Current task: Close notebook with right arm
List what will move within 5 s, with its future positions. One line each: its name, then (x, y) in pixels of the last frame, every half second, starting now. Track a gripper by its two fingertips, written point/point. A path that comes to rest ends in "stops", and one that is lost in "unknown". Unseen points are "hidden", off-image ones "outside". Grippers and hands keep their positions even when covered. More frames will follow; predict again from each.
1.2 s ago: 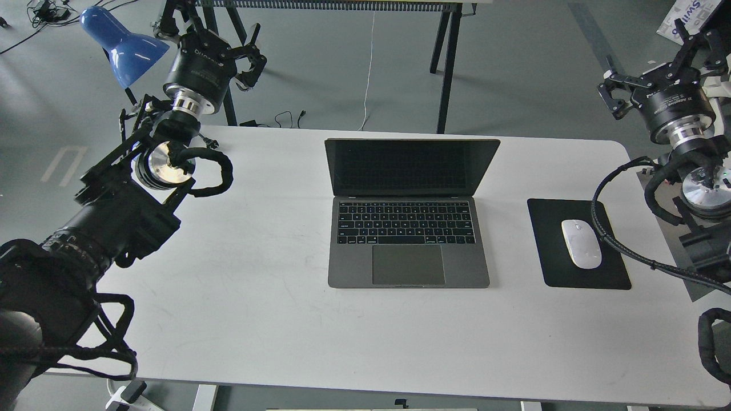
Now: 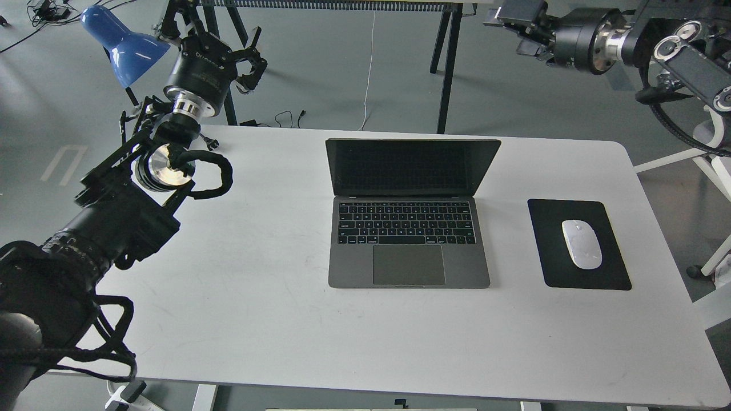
gray laptop: (409, 212) (409, 215) (408, 218) (408, 224) (408, 237) stops
robot's right gripper: (491, 15)/(521, 44) (402, 113)/(438, 110) (400, 136)/(435, 135) (398, 155)/(431, 157) (414, 189)/(446, 192) (414, 234)/(444, 238) (404, 256)/(432, 266) (401, 267)/(429, 278) (435, 121)/(444, 154) outside outside/(629, 3)

